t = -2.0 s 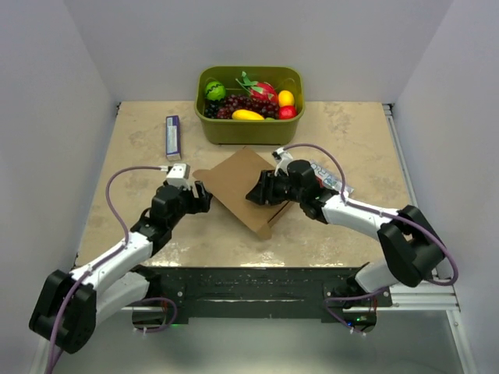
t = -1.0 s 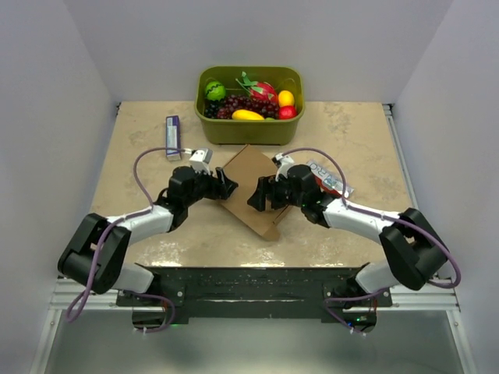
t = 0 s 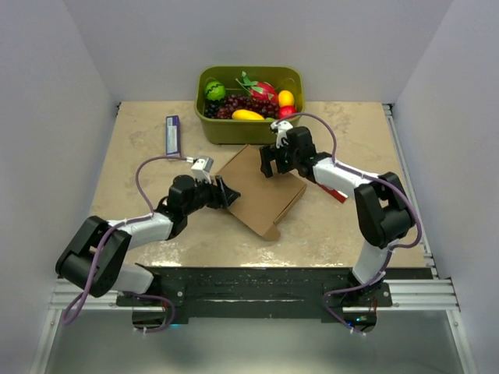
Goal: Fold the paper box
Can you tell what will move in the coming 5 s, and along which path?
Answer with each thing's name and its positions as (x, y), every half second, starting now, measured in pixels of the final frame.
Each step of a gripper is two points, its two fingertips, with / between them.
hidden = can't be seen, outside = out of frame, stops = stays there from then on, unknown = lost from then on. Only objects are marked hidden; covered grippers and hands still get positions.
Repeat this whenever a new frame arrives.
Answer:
brown cardboard box: (258, 191) (258, 191) (251, 199) (245, 206) (238, 205) (235, 200) (219, 213) (217, 215) (217, 215) (228, 217) (239, 219)
robot's left gripper: (228, 190)/(239, 193) (229, 200)/(240, 202) (223, 212)/(235, 215) (218, 216)/(230, 220) (212, 212)/(225, 217) (211, 197)/(226, 202) (224, 170)/(238, 181) (225, 158)/(242, 171) (173, 169)/(196, 167) (190, 203)/(202, 202) (214, 214)/(223, 215)
robot's right gripper: (262, 169)/(283, 160) (259, 174)/(276, 167) (256, 185)/(268, 181) (252, 191)/(260, 189) (246, 191)/(254, 189) (244, 187)/(253, 185) (233, 223)/(243, 221) (239, 215)/(252, 213) (236, 196)/(253, 192) (207, 196)/(231, 191) (213, 202)/(239, 192)

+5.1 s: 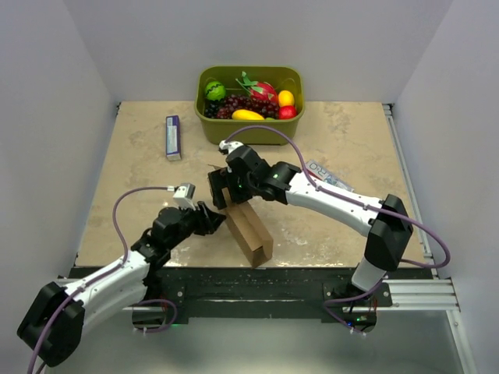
brown cardboard box: (241, 219) (244, 209) (252, 193) (252, 194) (252, 194) (252, 194) (252, 194) (252, 194) (252, 192) stops
robot's left gripper: (215, 214)/(224, 215) (206, 201)/(222, 203) (184, 181)/(207, 188) (191, 175)/(213, 190) (188, 169)/(209, 182) (188, 167)/(205, 176) (195, 168)/(207, 176) (204, 171)/(206, 172) (207, 170)/(207, 170) (206, 166)/(206, 166) (207, 165)/(207, 165)
robot's right gripper: (214, 202)/(239, 192) (222, 198)/(236, 183) (232, 187)/(237, 171) (235, 185)/(244, 160) (269, 169)/(293, 149) (284, 182)/(308, 169) (292, 184)/(309, 177) (299, 184)/(304, 182) (301, 182)/(302, 182) (291, 179)/(308, 172) (262, 172)/(267, 168)

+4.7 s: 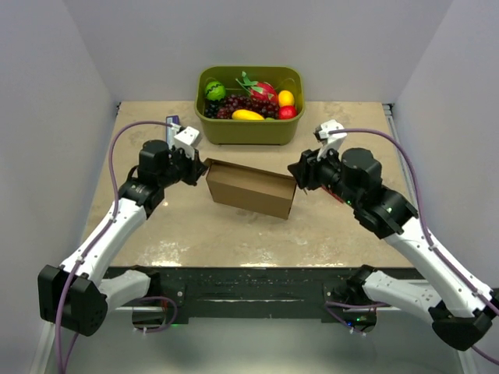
robot's right gripper: (288, 166)/(300, 160) (248, 185)/(251, 182) (252, 180)/(256, 178) (254, 177)/(257, 175) (253, 176)/(256, 174) stops

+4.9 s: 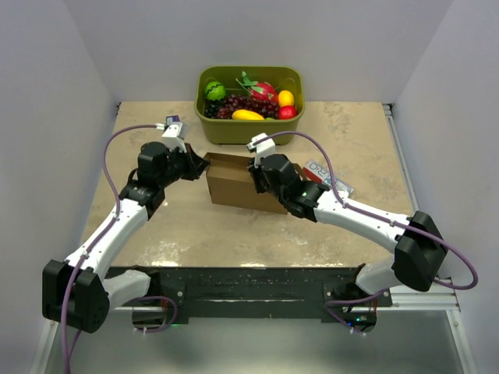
brown cardboard box: (249, 185) (249, 186) (249, 186) (249, 186) (250, 186) (251, 186) (249, 185) (246, 185) (242, 190) (240, 194) (240, 195)
robot's left gripper: (209, 163)/(209, 163) (210, 163)/(210, 163) (209, 166)/(209, 166) (210, 166)/(210, 166) (210, 166)/(210, 166) (210, 166)/(210, 166) (210, 164)/(210, 164) (205, 163)/(205, 163) (198, 166)/(213, 171) (194, 174)/(210, 176) (195, 178)/(207, 179)
robot's right gripper: (251, 174)/(254, 172) (251, 174)/(254, 172) (251, 173)/(255, 171) (247, 185)/(266, 174) (283, 187)/(306, 178) (297, 175)/(310, 171) (297, 175)/(298, 175) (293, 173)/(294, 173) (288, 174)/(289, 173) (285, 175)/(286, 175) (284, 177)/(285, 177)

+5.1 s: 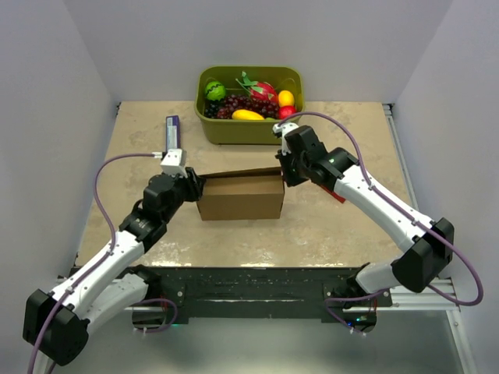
robot's right gripper: (284, 178)/(285, 177) (284, 177)/(285, 177) (282, 176)/(283, 176) (282, 171)/(282, 171) (281, 167)/(282, 167) (280, 166)/(281, 166) (279, 164)/(279, 163) (282, 168)/(283, 167) (283, 179)/(284, 179) stops

